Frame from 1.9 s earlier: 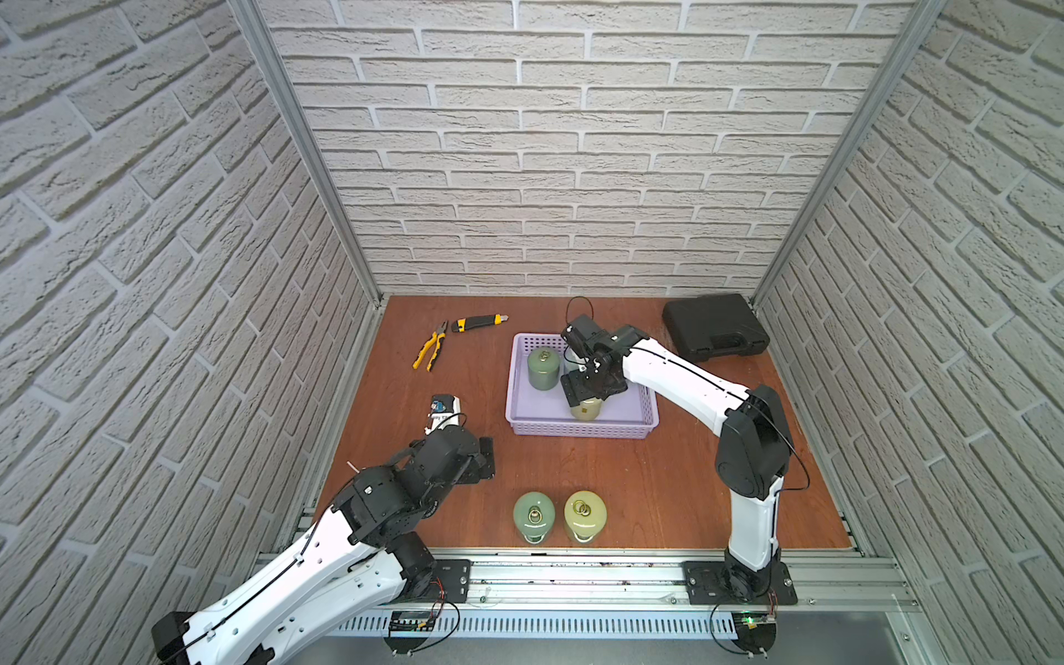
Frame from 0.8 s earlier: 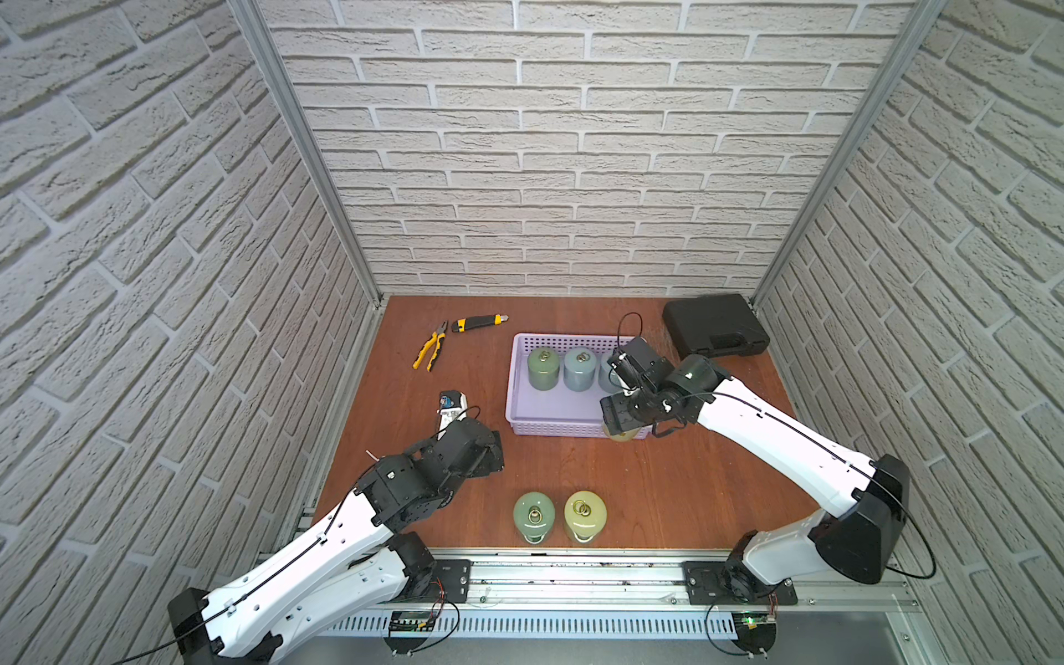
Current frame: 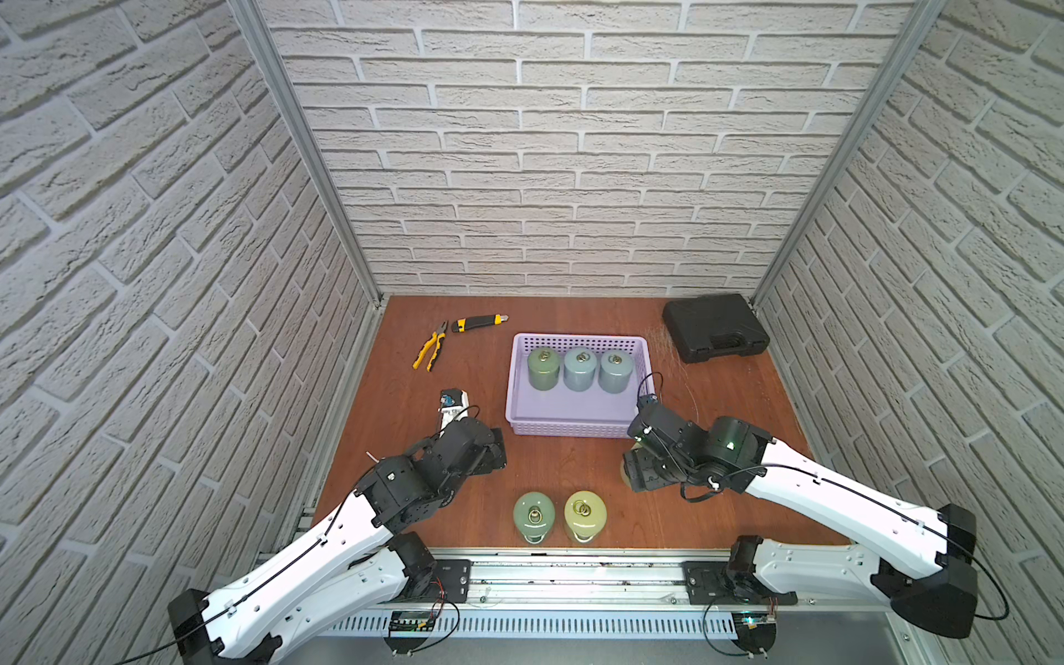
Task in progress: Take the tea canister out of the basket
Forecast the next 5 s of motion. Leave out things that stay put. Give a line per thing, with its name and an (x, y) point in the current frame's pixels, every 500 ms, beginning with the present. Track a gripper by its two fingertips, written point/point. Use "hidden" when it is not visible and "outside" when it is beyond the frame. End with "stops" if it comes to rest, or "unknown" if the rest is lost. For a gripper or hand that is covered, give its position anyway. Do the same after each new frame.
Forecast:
yellow-green tea canister: (638, 470) hidden hidden hidden hidden hidden hidden hidden (640, 517) stops
robot's left gripper: (453, 440)/(500, 433) (456, 438)/(502, 433) (456, 439)/(503, 434) (453, 439)/(500, 434) (453, 440)/(500, 434) (454, 440)/(501, 435) (454, 440)/(501, 435) (466, 428)/(513, 428) (485, 414)/(531, 421) (492, 416)/(537, 425) (491, 407)/(536, 420)
robot's right gripper: (626, 468)/(665, 459) (625, 487)/(664, 476) (617, 503)/(656, 491) (618, 512)/(656, 502) (614, 517)/(653, 509) (616, 521)/(654, 513) (614, 517)/(659, 510) (617, 500)/(662, 492) (623, 464)/(668, 453) (610, 429)/(650, 414) (608, 398)/(644, 383)

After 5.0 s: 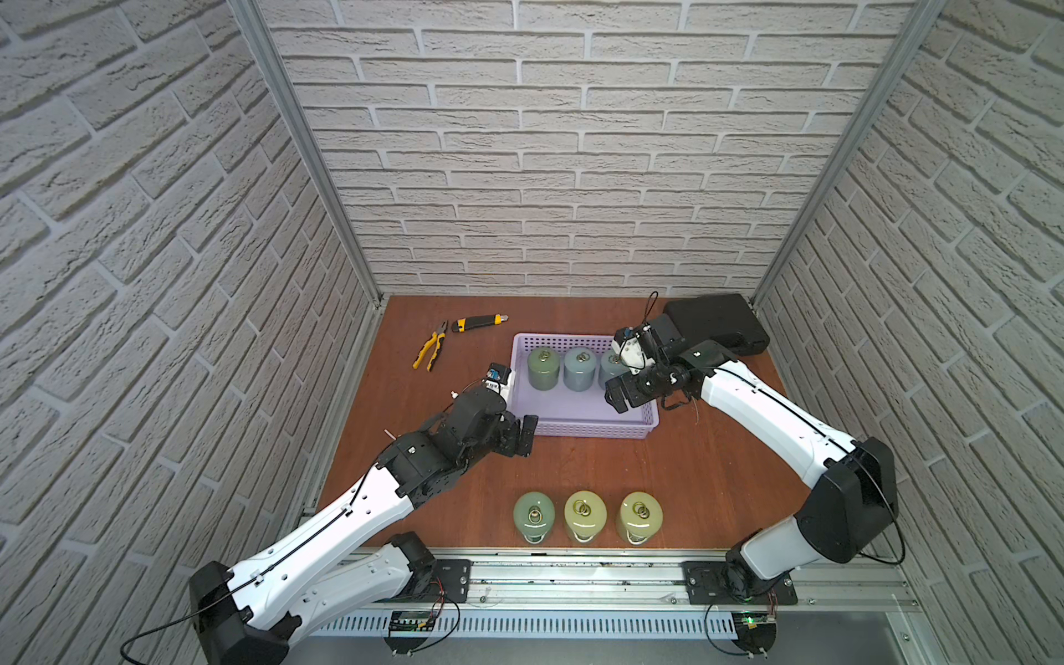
pale blue tea canister: (615, 371) (615, 371) (615, 371) (615, 371) (615, 371) (615, 371) (616, 370) (625, 366) (627, 376) (624, 387) (615, 406)
robot's left gripper: (491, 408)/(536, 420) (492, 408)/(537, 420) (489, 407)/(534, 418) (489, 408)/(534, 419) (487, 407)/(532, 417) (487, 407)/(532, 416) (484, 405)/(529, 412) (477, 407)/(523, 413) (469, 408)/(515, 413) (465, 413)/(511, 416) (460, 420)/(507, 421)
robot's right gripper: (609, 397)/(644, 382) (612, 381)/(645, 365) (603, 372)/(633, 356) (601, 371)/(631, 355) (602, 368)/(629, 354) (604, 368)/(629, 356) (606, 368)/(632, 358) (614, 359)/(642, 349) (614, 370)/(644, 358) (612, 379)/(643, 366) (601, 404)/(632, 387)

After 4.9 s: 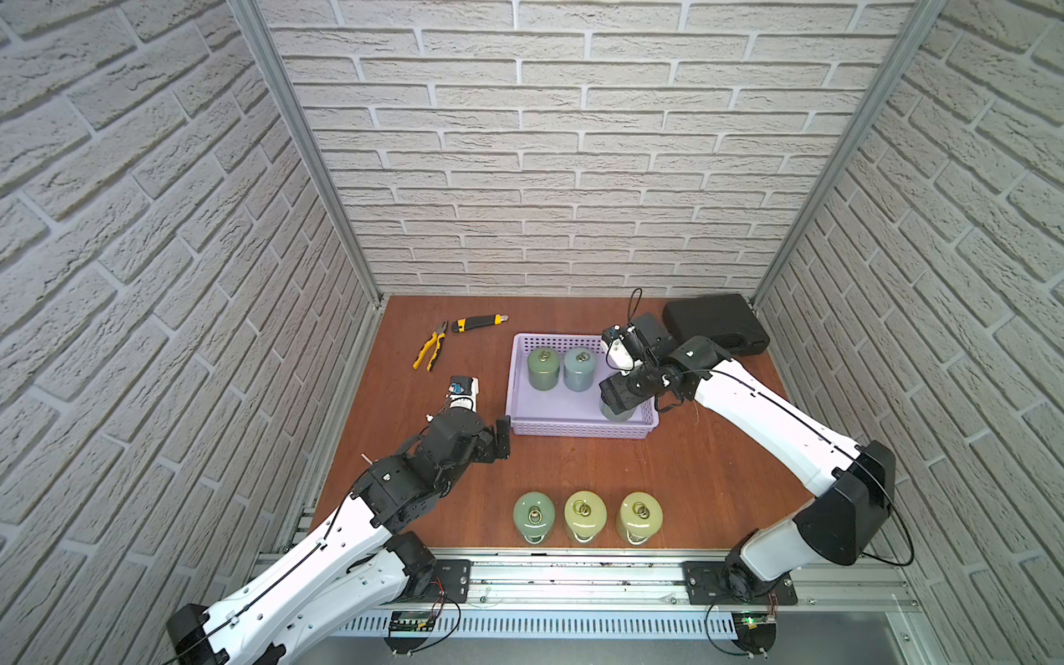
pale blue tea canister: (619, 401) (606, 421) (595, 439) (587, 453) (584, 460) stops
robot's left gripper: (462, 418)/(508, 419) (456, 421)/(503, 421) (454, 424)/(501, 424) (454, 426)/(501, 426) (454, 426)/(500, 426) (453, 427)/(500, 427) (453, 427)/(500, 427) (453, 427)/(500, 427) (454, 428)/(500, 427) (458, 425)/(505, 427) (480, 398)/(525, 407)
robot's right gripper: (605, 397)/(636, 380) (591, 419)/(622, 400) (577, 439)/(609, 418) (570, 452)/(601, 431) (564, 463)/(594, 443) (564, 467)/(595, 448) (563, 469)/(594, 451) (563, 472)/(594, 454) (561, 472)/(596, 453) (560, 468)/(598, 447) (562, 453)/(601, 431)

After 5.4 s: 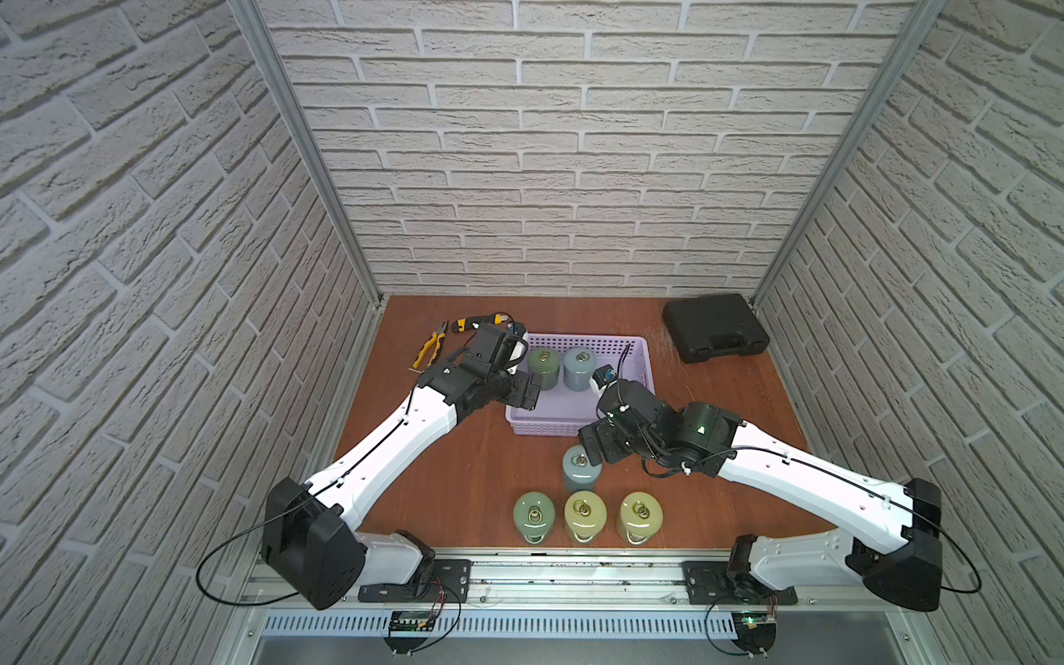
robot's left gripper: (497, 376)/(539, 388) (513, 365)/(551, 379) (521, 360)/(557, 376) (521, 362)/(556, 377) (528, 357)/(561, 372) (531, 358)/(562, 372) (532, 359)/(560, 372) (531, 357)/(560, 370) (529, 351)/(558, 364) (520, 352)/(552, 365) (521, 366)/(554, 381)
robot's right gripper: (579, 437)/(621, 418) (591, 432)/(634, 414) (605, 430)/(649, 413) (608, 430)/(652, 413) stops

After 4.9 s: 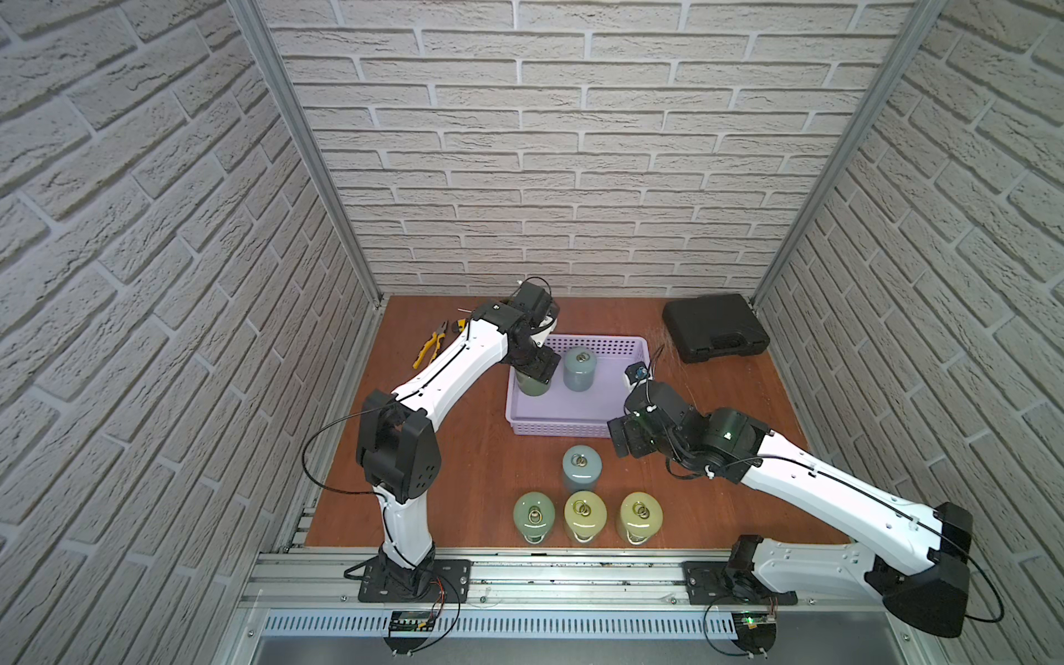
green tea canister: (534, 376) (538, 399) (539, 423) (537, 441) (536, 452) (537, 456) stops
robot's left gripper: (520, 362)/(552, 376) (524, 381)/(558, 398) (522, 405)/(557, 423) (519, 425)/(555, 443) (517, 437)/(552, 453) (518, 440)/(553, 456) (518, 445)/(553, 461) (520, 448)/(555, 464) (521, 453)/(555, 469) (519, 453)/(558, 471) (515, 447)/(557, 463)

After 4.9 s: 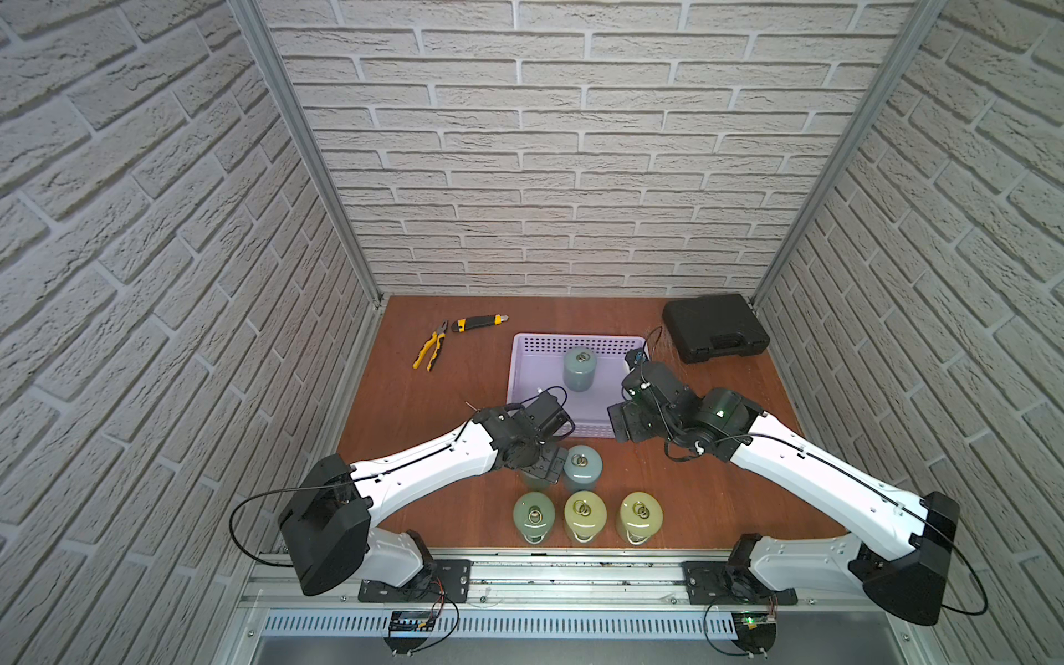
robot's left gripper: (515, 450)/(557, 466) (505, 434)/(548, 449) (484, 424)/(529, 434) (480, 419)/(525, 427) (476, 417)/(522, 425) (475, 418)/(521, 424) stops
robot's right gripper: (613, 414)/(657, 401) (603, 394)/(644, 381) (589, 380)/(625, 363) (580, 370)/(613, 352) (574, 373)/(604, 355) (568, 368)/(598, 351) (565, 366)/(594, 350) (567, 368)/(593, 354) (567, 368)/(594, 355) (570, 369)/(598, 357) (577, 355)/(606, 343)

